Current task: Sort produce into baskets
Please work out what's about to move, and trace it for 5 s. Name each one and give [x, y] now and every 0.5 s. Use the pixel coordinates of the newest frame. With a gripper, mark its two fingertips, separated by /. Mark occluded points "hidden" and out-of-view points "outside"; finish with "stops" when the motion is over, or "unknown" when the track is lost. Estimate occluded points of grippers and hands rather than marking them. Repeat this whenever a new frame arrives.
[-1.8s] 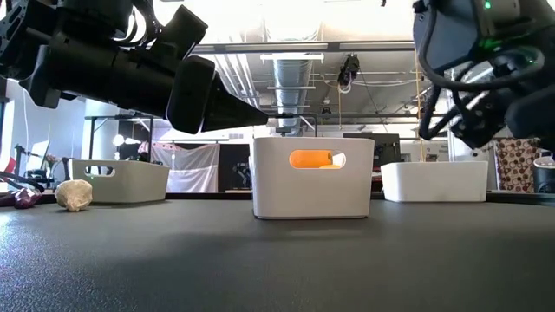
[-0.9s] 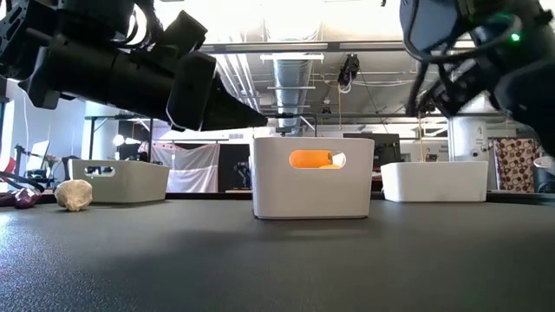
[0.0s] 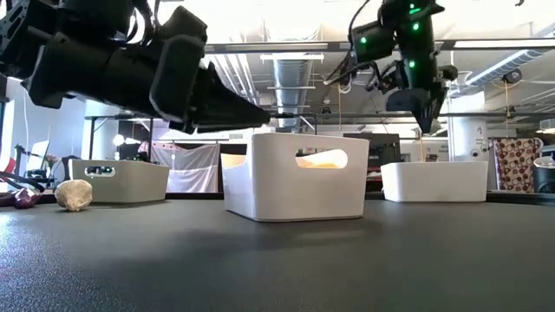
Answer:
white garlic bulb: [430, 127] [422, 134] [416, 142] [418, 153] [413, 155] hidden hidden hidden hidden hidden hidden
left gripper: [271, 116]/[264, 122] [270, 72]/[261, 85] [271, 65]/[262, 81] [260, 88]/[249, 100] [250, 117]/[238, 126] [247, 124]/[234, 130] [250, 130]/[239, 135] [253, 133]/[242, 138] [261, 130]/[249, 134] [268, 110]/[259, 117] [216, 99]/[207, 108]
right gripper: [426, 133]/[433, 126] [417, 140]/[428, 133] [413, 147]/[420, 140] [413, 158]/[422, 151] [408, 158]/[416, 152] [403, 174]/[412, 168] [395, 181]/[406, 176] [391, 174]/[402, 170] [391, 181]/[408, 177] [388, 160]/[400, 155] [375, 119]/[383, 120]

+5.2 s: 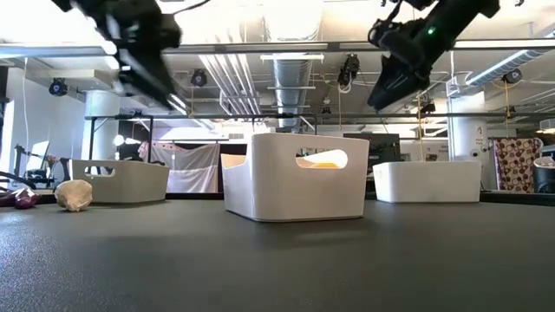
beige garlic bulb: [74, 195] [68, 195] [63, 195] [57, 195] [68, 196] [69, 196] [69, 196] [69, 196] [89, 177] [139, 130] [213, 73]
left gripper: [180, 101]/[172, 109] [144, 139]/[135, 141] [109, 177]/[99, 174] [79, 208]/[69, 200] [108, 189]/[93, 182] [87, 182]/[79, 174] [61, 191]/[76, 180] [44, 207]/[69, 190] [73, 188]/[85, 174] [141, 124]/[130, 120] [231, 40]/[154, 120]
right gripper: [368, 104]/[376, 110] [381, 110]/[388, 115] [394, 116]/[400, 120] [405, 122]/[410, 125] [408, 125]/[413, 127] [412, 127]/[416, 130] [412, 128]/[417, 130] [412, 128]/[417, 131] [412, 126]/[417, 129] [413, 121]/[418, 125] [462, 64]/[507, 81]

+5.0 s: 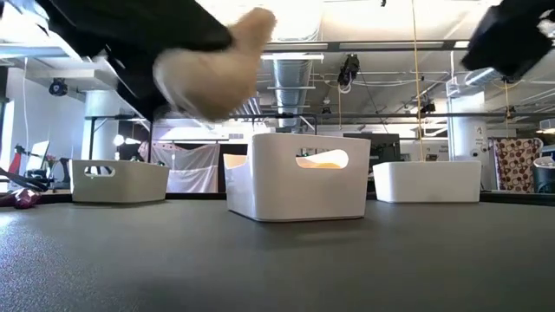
white plastic basket: [427, 182] [427, 182] hidden hidden hidden [427, 182] [427, 182] [427, 182] [420, 182] [414, 182] [410, 182]
beige garlic bulb: [213, 73] [232, 196] [263, 201] [294, 206] [327, 186] [364, 61] [388, 50] [396, 148] hidden hidden hidden
left gripper: [231, 40]/[154, 120] [251, 176]/[178, 192] [227, 154]/[181, 177] [203, 131]/[185, 161] [185, 110]/[190, 145] [197, 91]/[199, 131] [206, 85]/[212, 119] [206, 93]/[212, 122] [182, 101]/[177, 118] [157, 109]/[143, 114] [191, 94]/[186, 98]
right gripper: [462, 64]/[507, 81] [510, 101]/[522, 143] [439, 162]/[451, 154] [367, 224]/[380, 165] [318, 240]/[327, 151] [354, 75]/[349, 39] [366, 62]/[386, 45] [395, 153]/[401, 146] [379, 145]/[394, 143] [363, 137]/[387, 139] [362, 69]/[377, 89]

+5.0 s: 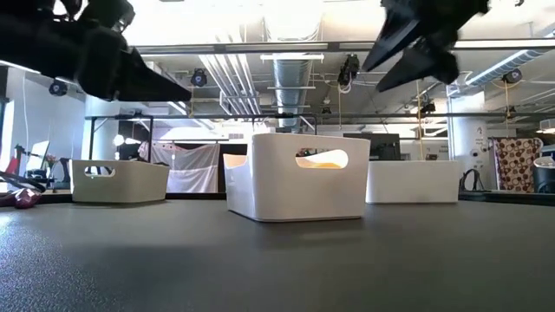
white garlic bulb: hidden hidden hidden hidden hidden hidden hidden [401, 101] [376, 140] hidden hidden
left gripper: [191, 94]/[186, 98] [199, 94]/[195, 96] [206, 53]/[202, 61] [198, 30]/[198, 44] [207, 27]/[205, 38] [212, 37]/[208, 47] [201, 41]/[198, 49] [175, 56]/[172, 60] [155, 65]/[152, 70] [156, 61]/[155, 68] [156, 58]/[159, 66]
right gripper: [362, 69]/[377, 89] [421, 12]/[445, 67] outside outside outside outside outside [398, 104]/[408, 96] [366, 138]/[382, 135] outside outside

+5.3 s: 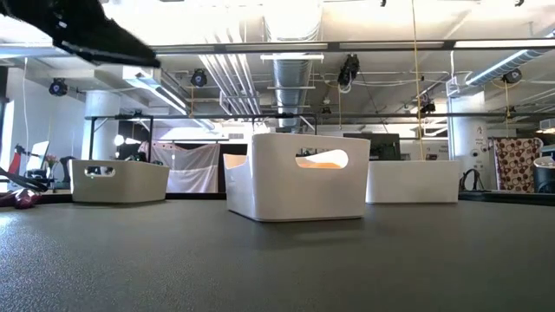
white garlic bulb: hidden hidden hidden hidden hidden hidden [430, 110] [408, 142] hidden hidden hidden
dark purple vegetable: hidden hidden hidden hidden hidden hidden [540, 211] [552, 214] stops
left gripper: [156, 55]/[160, 65] [168, 52]/[169, 60] [180, 49]/[178, 54] [187, 49]/[184, 53] [192, 38]/[190, 43] [199, 16]/[196, 23] [199, 23]/[196, 29] [192, 41]/[190, 49] [197, 53]/[195, 62] [203, 65]/[200, 76] [200, 78]/[196, 86]
right gripper: outside outside outside outside outside [552, 74]/[553, 66] [421, 105]/[434, 95] [401, 138]/[412, 131] [386, 139]/[398, 134] [371, 140]/[384, 138] [346, 125]/[364, 126]

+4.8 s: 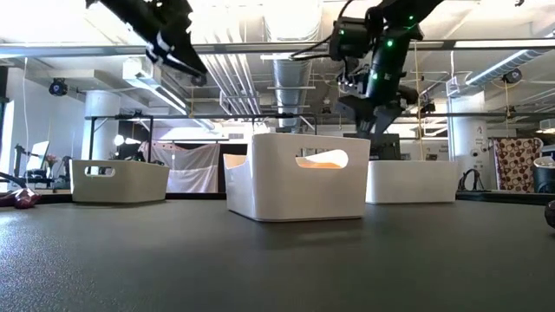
left gripper: [206, 73]/[203, 84] [192, 85]/[186, 89] outside outside outside outside outside outside outside [97, 167]/[111, 156] [221, 176]/[232, 172]
right gripper: [362, 141]/[376, 140] [323, 101]/[347, 105] [325, 87]/[344, 91] [327, 74]/[341, 76] [328, 63]/[339, 66] [327, 57]/[338, 62] [331, 50]/[343, 57] [346, 44]/[357, 53] [361, 39]/[371, 49] [360, 39]/[369, 47] [343, 51]/[358, 55]

